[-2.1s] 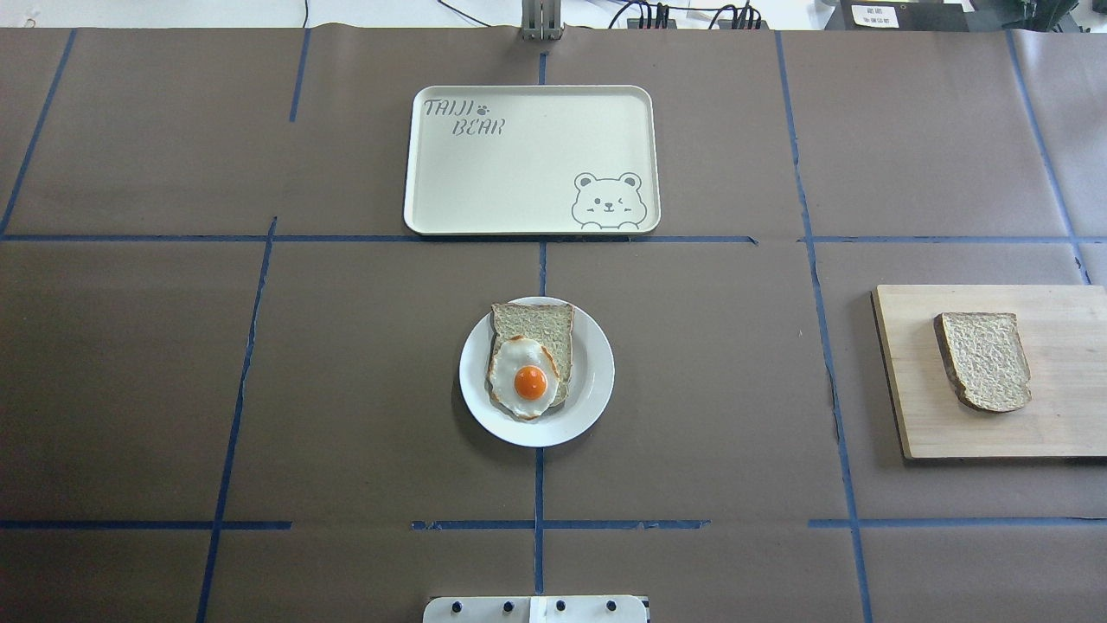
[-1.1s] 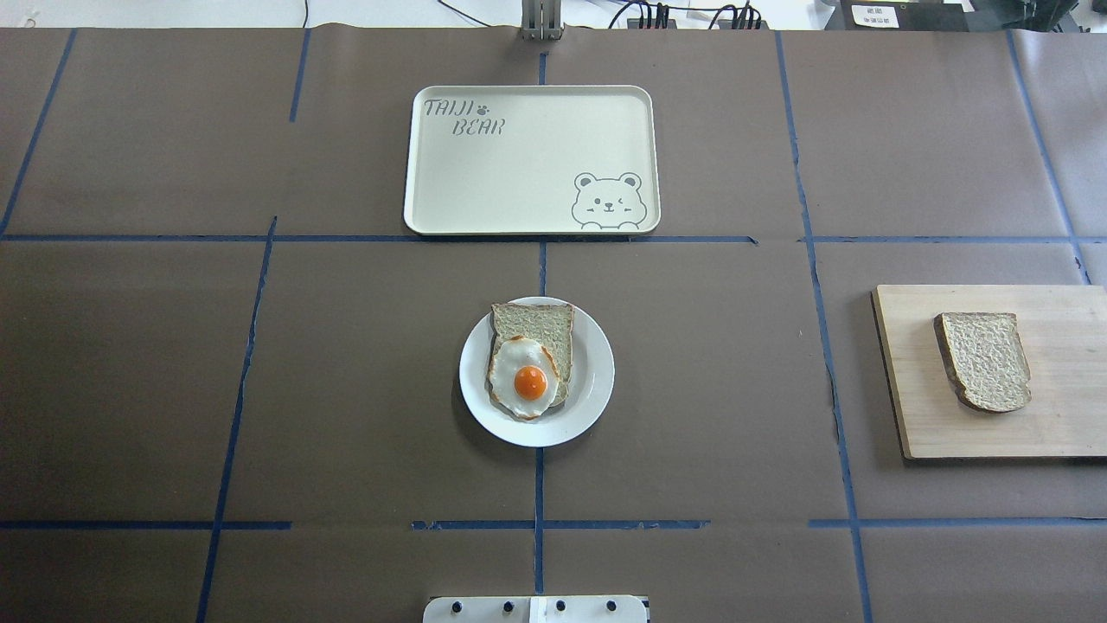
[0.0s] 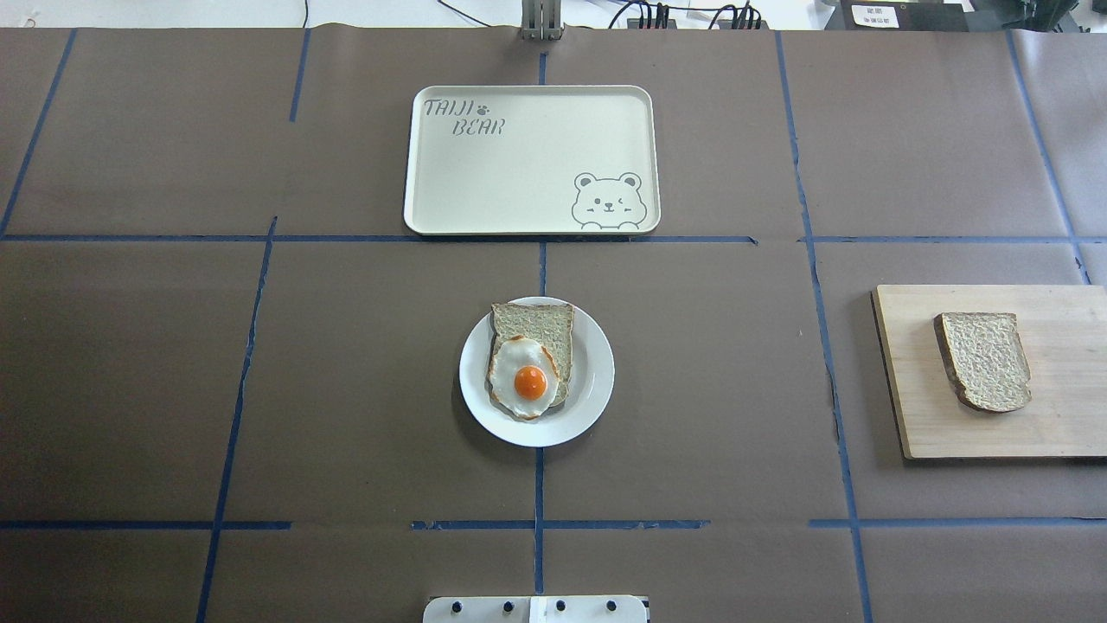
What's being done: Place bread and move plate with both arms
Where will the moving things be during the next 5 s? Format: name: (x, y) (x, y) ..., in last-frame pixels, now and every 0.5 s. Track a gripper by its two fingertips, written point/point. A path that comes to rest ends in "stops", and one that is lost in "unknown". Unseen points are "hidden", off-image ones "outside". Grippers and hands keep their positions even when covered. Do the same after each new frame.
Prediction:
robot's right gripper: outside outside outside outside (1077, 311)/outside (1012, 338)/(1073, 344) (999, 349)/(1054, 353) (1004, 352)/(1046, 356) (1007, 355)/(1041, 358) stops

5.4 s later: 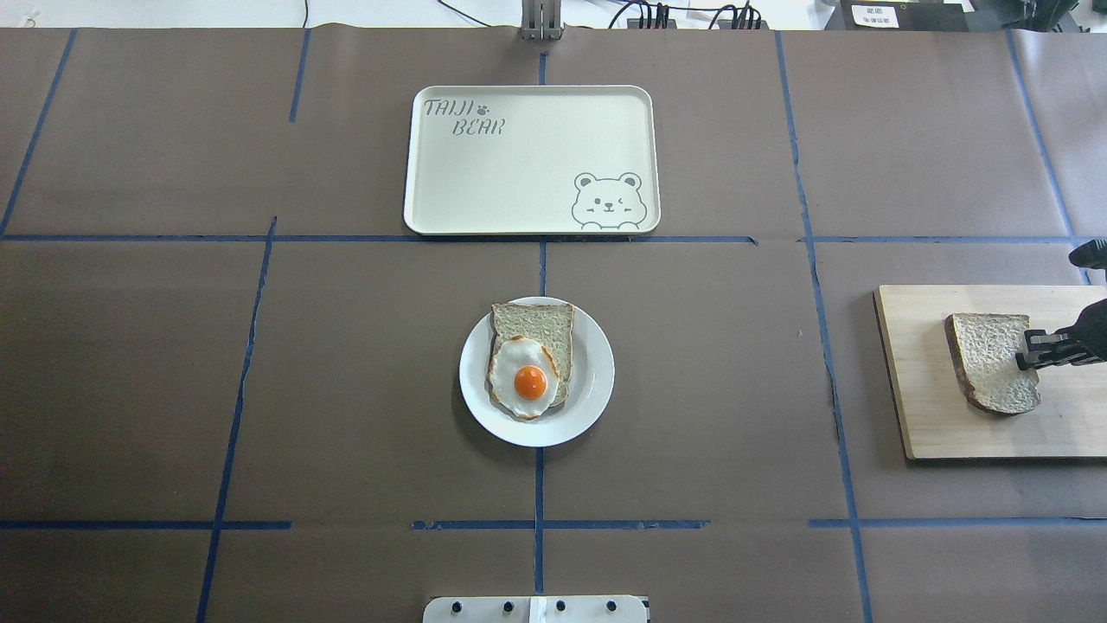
plain bread slice: (993, 363) (938, 329) (863, 281) (787, 234) (625, 263) (552, 310) (533, 343) (532, 350) stops
robot's right gripper: (1017, 363)/(1023, 364) (1010, 350)/(1014, 350) (1000, 299)/(1003, 299) (849, 220)/(852, 221) (649, 263)/(652, 264) (578, 317)/(581, 318) (564, 343)/(567, 343) (567, 357)/(571, 357) (565, 321)/(599, 326) (634, 237)/(698, 248) (779, 176)/(848, 163)

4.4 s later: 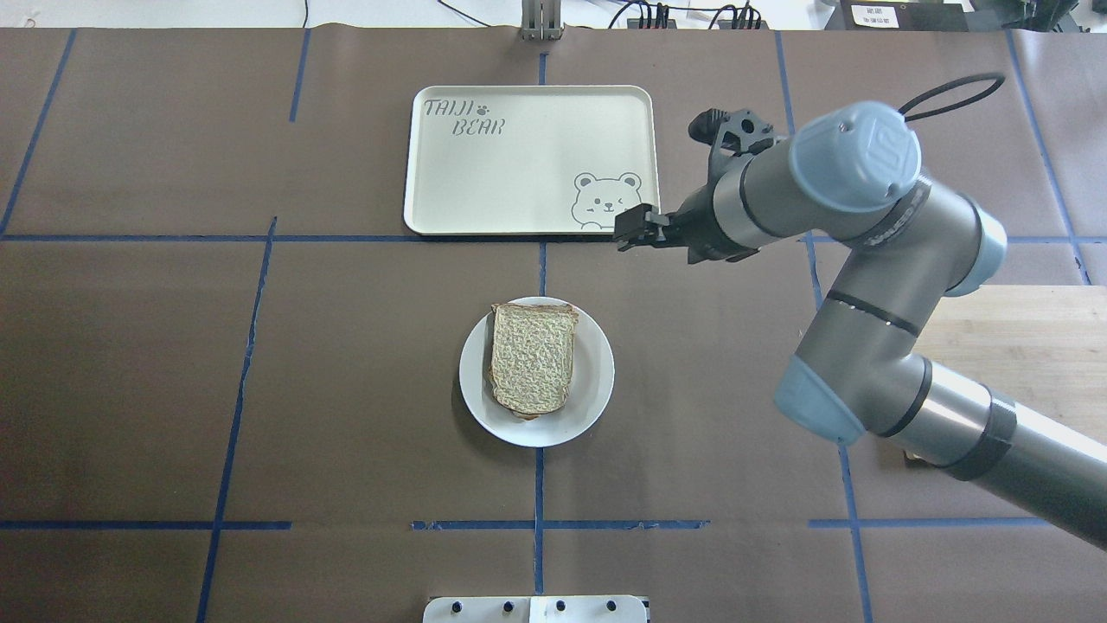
robot's left gripper: outside outside (68, 240)/(117, 210) (194, 285)/(232, 243) (362, 373)/(394, 334) (428, 380)/(448, 359) (450, 392)/(467, 375) (464, 400)/(481, 384) (477, 399)/(494, 384) (485, 396)/(494, 387) (499, 387)/(501, 385)
robot's right gripper: (620, 246)/(683, 258) (755, 182)/(825, 172) (920, 161)/(987, 136) (1049, 189)/outside outside outside outside outside outside stops

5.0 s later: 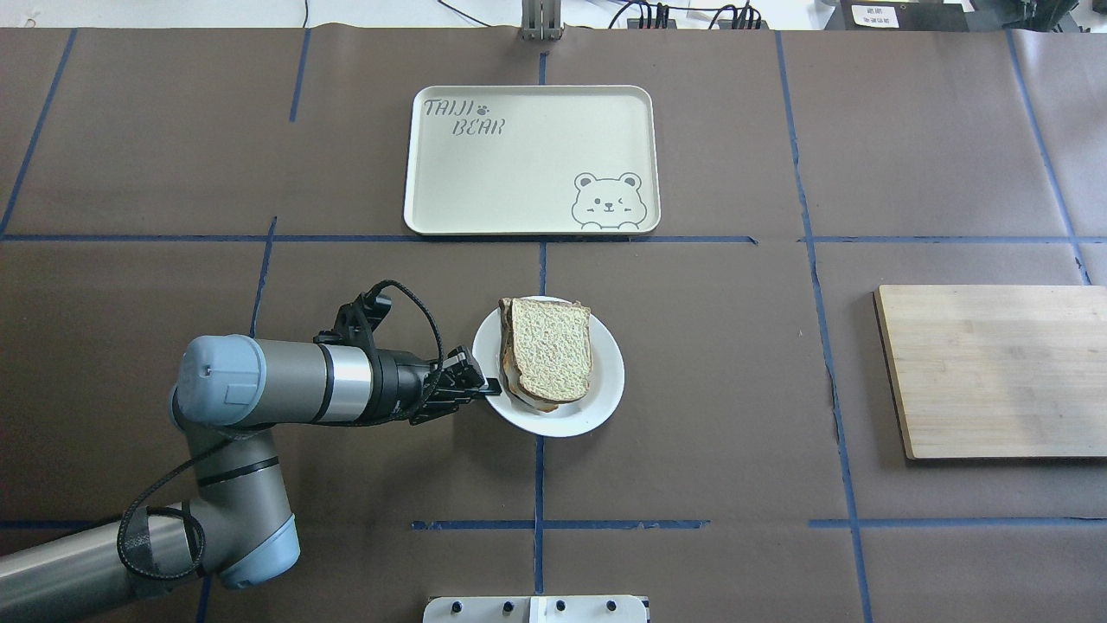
plain bread slice: (552, 350) (560, 334) (559, 301) (544, 205) (525, 137) (513, 131) stops
round white plate: (548, 365) (556, 351) (558, 319) (544, 221) (527, 152) (515, 145) stops
bread slice with egg topping: (541, 350) (548, 334) (547, 304) (532, 211) (513, 145) (502, 137) stops
fried egg: (540, 370) (547, 356) (548, 325) (537, 228) (523, 159) (507, 151) stops
robot's left gripper: (499, 387)/(501, 385) (505, 371)/(507, 369) (511, 325)/(512, 323) (512, 244)/(513, 242) (505, 184)/(506, 181) (486, 181)/(491, 166) (385, 183)/(411, 134) (196, 166)/(246, 127) outside outside outside

